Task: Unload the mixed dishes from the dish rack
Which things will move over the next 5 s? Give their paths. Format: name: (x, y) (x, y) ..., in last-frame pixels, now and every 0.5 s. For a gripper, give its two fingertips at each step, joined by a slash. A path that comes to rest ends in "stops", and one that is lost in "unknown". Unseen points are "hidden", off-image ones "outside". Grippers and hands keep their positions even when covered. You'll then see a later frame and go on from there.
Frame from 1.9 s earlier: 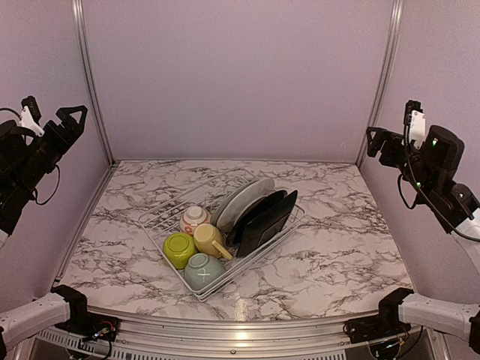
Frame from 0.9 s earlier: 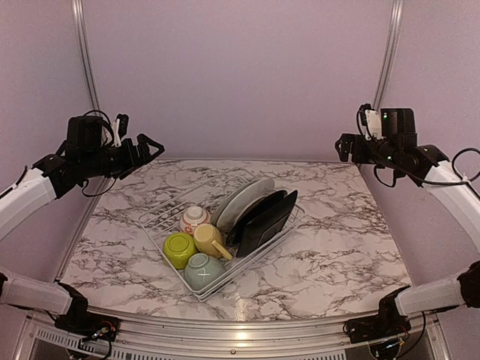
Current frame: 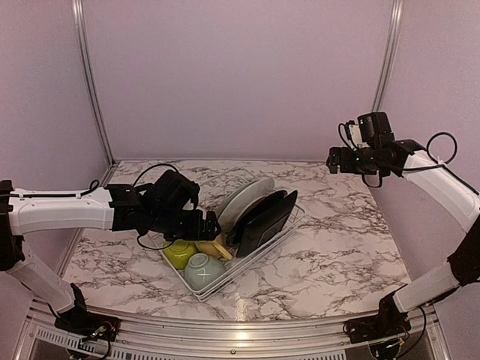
yellow mug: (210, 241) (210, 240) (209, 240) (209, 240) (192, 218) (181, 184) (202, 148) (216, 130) (222, 123) (223, 120) (243, 122)
robot's left gripper: (190, 232)/(220, 231) (191, 236)/(223, 236) (194, 238)/(219, 238) (188, 231)/(213, 231) (165, 214)/(191, 212) (157, 181)/(177, 174) (180, 142)/(195, 138) (201, 132)/(213, 130) (208, 129)/(220, 129) (207, 123)/(223, 128) (192, 134)/(211, 136)
robot's right gripper: (328, 163)/(356, 165) (325, 164)/(352, 165) (324, 166)/(351, 167) (324, 164)/(351, 166) (321, 163)/(347, 165) (304, 161)/(328, 163) (279, 129)/(289, 143) (245, 124)/(246, 141) (239, 129)/(238, 140) (241, 129)/(240, 132) (249, 123)/(248, 125)

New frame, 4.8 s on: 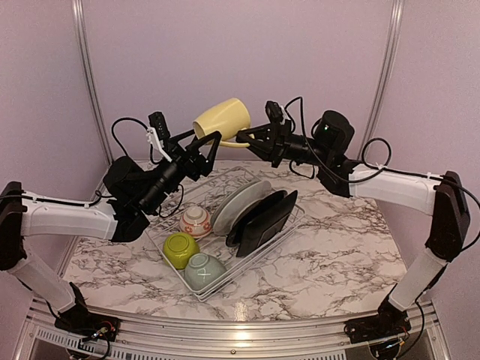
yellow mug: (223, 121) (285, 122) (341, 138) (346, 173) (347, 194) stops
robot's left gripper: (200, 131)/(219, 134) (176, 143)/(194, 139) (154, 166)/(176, 156) (157, 179)/(179, 168) (158, 186)/(180, 175) (162, 189)/(185, 178) (172, 196)/(198, 187) (185, 201)/(213, 198) (182, 211)/(209, 211) (184, 210)/(205, 212) (188, 210)/(203, 212)
robot's right gripper: (241, 132)/(240, 134) (283, 116)/(283, 118) (346, 147)/(349, 148) (357, 193)/(360, 193) (350, 201)/(352, 202) (346, 198)/(357, 199) (346, 182)/(371, 187) (348, 170)/(374, 180) (337, 167)/(361, 173) stops

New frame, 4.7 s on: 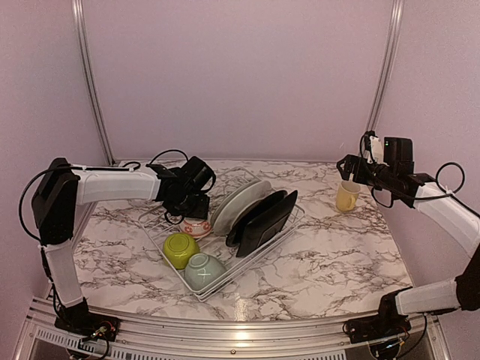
white bowl with red pattern: (196, 223) (195, 220) (195, 217) (192, 203) (191, 178) (202, 153) (208, 152) (225, 140) (246, 124) hidden (393, 218)
robot's left gripper: (186, 210)/(204, 212) (188, 210)/(203, 212) (187, 208)/(203, 210) (180, 191)/(197, 192) (173, 169)/(190, 166) (182, 144)/(194, 136) (190, 148)/(199, 138) (190, 143)/(195, 133) (156, 137)/(169, 120) (140, 148)/(160, 135) (136, 145)/(159, 134)
robot's right gripper: (337, 165)/(361, 170) (337, 165)/(361, 170) (336, 165)/(359, 171) (325, 157)/(348, 162) (297, 136)/(318, 142) (238, 129)/(253, 139) (205, 136)/(211, 144) (205, 133)/(206, 134) (231, 124)/(232, 124) (329, 141)/(331, 140) (375, 195)/(377, 196)

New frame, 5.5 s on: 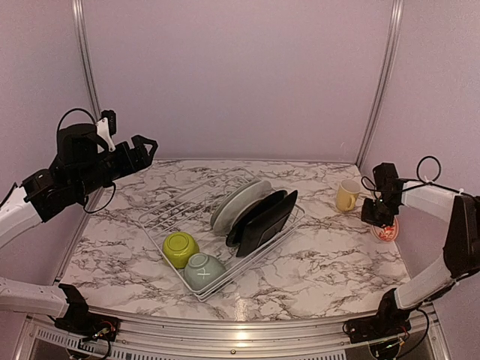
white bowl with red pattern: (384, 227) (378, 228) (376, 224) stops
pale gray-green bowl: (204, 272) (204, 272) (204, 272) (204, 272) (204, 272) (204, 272) (204, 272) (204, 272) (204, 272) (205, 271) (204, 254)
robot's left gripper: (130, 155)/(156, 144) (127, 158)/(152, 145) (127, 166)/(153, 154) (150, 186)/(176, 176) (184, 232)/(212, 230) (184, 247)/(213, 249) (187, 256)/(214, 260) (189, 260)/(212, 265) (193, 258)/(209, 261) (190, 259)/(206, 261) (184, 242)/(199, 240)
robot's right gripper: (370, 221)/(371, 221) (364, 223)/(366, 223) (363, 216)/(373, 218) (364, 193)/(379, 198) (355, 174)/(373, 178) (362, 164)/(383, 170) (368, 162)/(392, 170) (368, 162)/(392, 169) (364, 165)/(387, 171) (362, 163)/(385, 170) (353, 138)/(375, 144)

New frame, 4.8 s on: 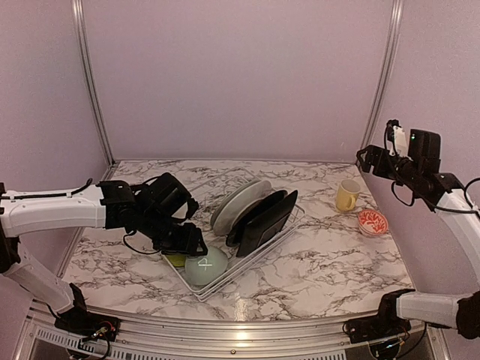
pale gray-green bowl: (206, 265) (201, 241) (196, 218) (192, 186) (190, 160) (192, 158) (192, 156) (207, 144) (276, 131) (356, 150) (387, 188)
robot's left gripper: (189, 252)/(205, 252) (178, 235)/(191, 230) (179, 214)/(189, 207) (170, 176)/(177, 168) (172, 159)/(176, 151) (175, 160)/(178, 151) (172, 156)/(175, 146) (155, 153)/(161, 138) (154, 159)/(163, 145) (159, 164)/(171, 152) (160, 165)/(172, 153)
robot's right gripper: (357, 154)/(380, 160) (342, 132)/(363, 138) (269, 120)/(288, 122) (208, 151)/(224, 153) (195, 152)/(205, 155) (193, 150)/(195, 152) (191, 146)/(191, 146) (197, 151)/(198, 151) (277, 107)/(279, 107) (347, 154)/(349, 154) (379, 183)/(380, 184)

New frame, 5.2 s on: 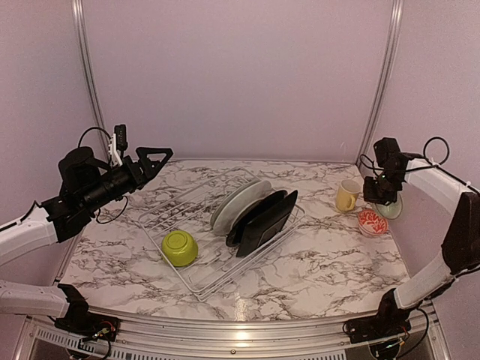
pale gray-green bowl: (386, 203) (381, 212) (377, 218) stops
robot's left gripper: (159, 164)/(171, 152) (159, 164)/(171, 152) (159, 164)/(171, 152) (159, 164)/(171, 152) (167, 180)/(184, 168) (172, 197)/(195, 188) (174, 209)/(204, 212) (165, 225)/(195, 235) (165, 232)/(194, 243) (166, 236)/(191, 244) (171, 236)/(186, 241)
robot's right gripper: (372, 200)/(373, 200) (366, 206)/(368, 207) (363, 215)/(365, 215) (360, 214)/(366, 215) (356, 195)/(371, 198) (350, 180)/(370, 185) (351, 177)/(371, 181) stops

